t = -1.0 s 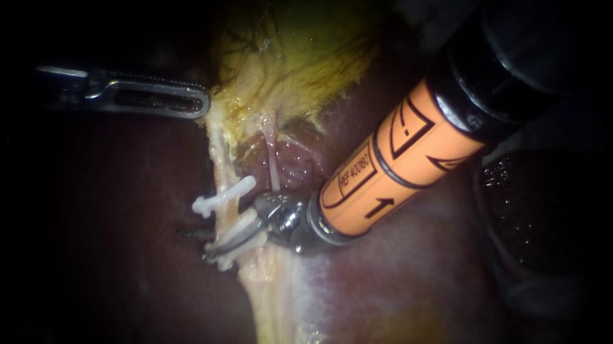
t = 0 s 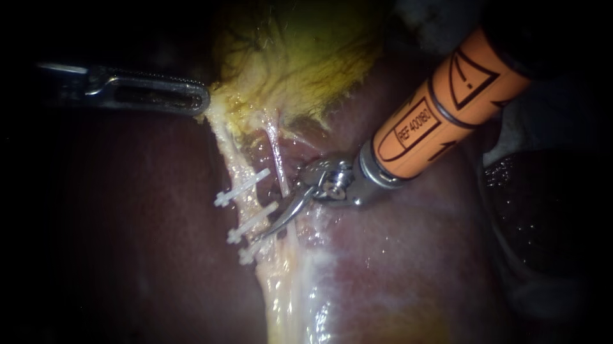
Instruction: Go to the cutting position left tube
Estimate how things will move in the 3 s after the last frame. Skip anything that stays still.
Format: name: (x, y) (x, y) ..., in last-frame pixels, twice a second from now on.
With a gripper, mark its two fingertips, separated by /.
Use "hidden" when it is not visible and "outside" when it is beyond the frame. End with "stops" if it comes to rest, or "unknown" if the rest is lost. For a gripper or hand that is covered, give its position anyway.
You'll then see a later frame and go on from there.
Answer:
pale duct with white clips: (244, 198) (244, 198) (242, 198) (235, 199) (228, 201) (230, 198) (233, 195)
right gripper: (249, 243)/(249, 209) (261, 222)/(253, 196) (230, 224)/(231, 198) (207, 227)/(204, 201) (197, 232)/(188, 204) (200, 229)/(182, 200) (205, 225)/(178, 196)

